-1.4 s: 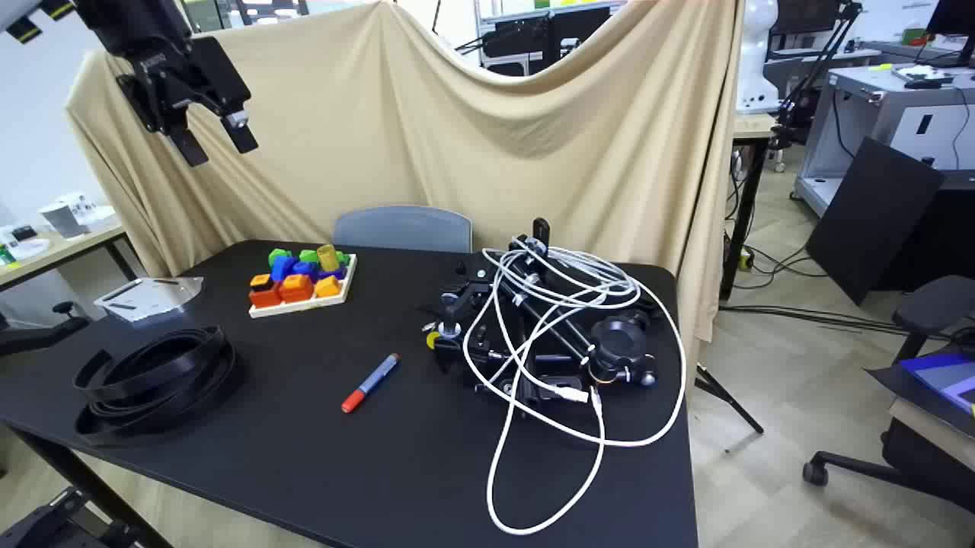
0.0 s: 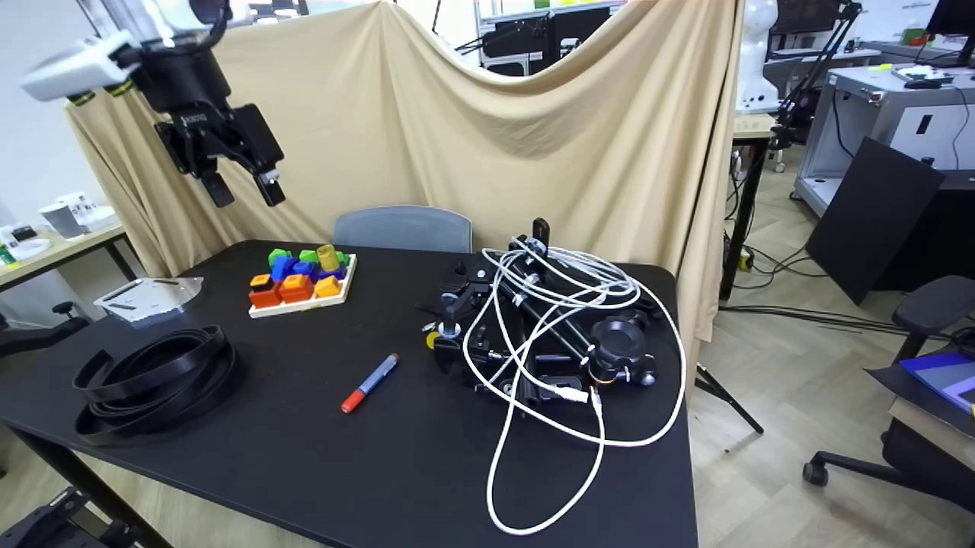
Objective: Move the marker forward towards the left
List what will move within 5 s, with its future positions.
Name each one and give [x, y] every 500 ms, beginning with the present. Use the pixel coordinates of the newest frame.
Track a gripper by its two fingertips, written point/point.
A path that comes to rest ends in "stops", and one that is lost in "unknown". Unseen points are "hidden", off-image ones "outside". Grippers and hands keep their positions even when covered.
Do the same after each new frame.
gray marker with red cap: [370, 382] [370, 382] [370, 382] [370, 382] [370, 382] [370, 382] [370, 382] [373, 383] [374, 372] [365, 357] [353, 341]
black robot gripper: [224, 202]/[276, 202] [248, 248]/[297, 253] [273, 293]/[318, 304] [297, 336]/[339, 352] [316, 346]/[358, 364] [330, 359]/[372, 377] [343, 373]/[378, 387] [362, 381]/[376, 387] [367, 372]/[376, 375] [358, 357]/[367, 360] [345, 341]/[354, 344]

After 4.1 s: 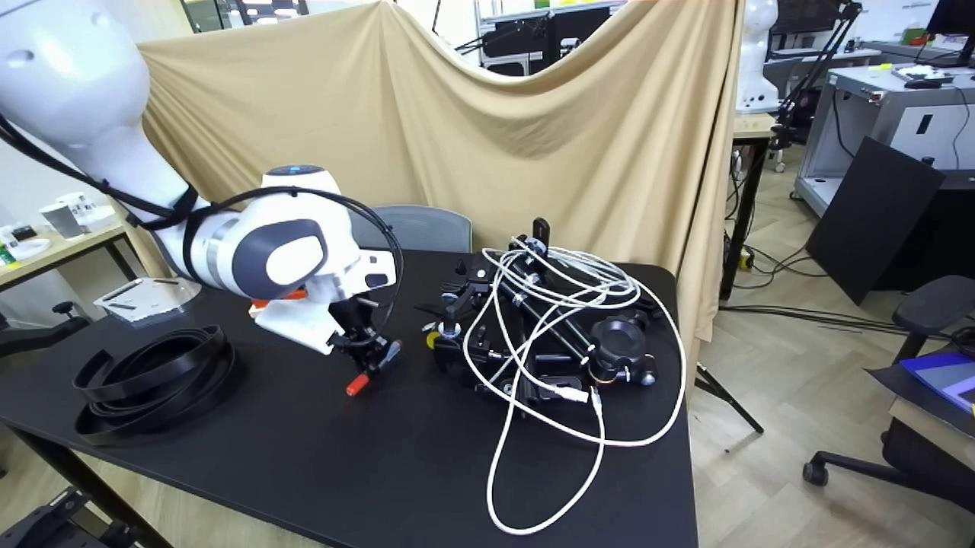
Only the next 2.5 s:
gray marker with red cap: [375, 368] [362, 353] [349, 337] [343, 330] stops
black robot gripper: [367, 368]/[376, 371] [354, 353]/[364, 356] [342, 337]/[351, 340] [328, 326]/[346, 330] [313, 319]/[347, 324] [305, 315]/[347, 321]

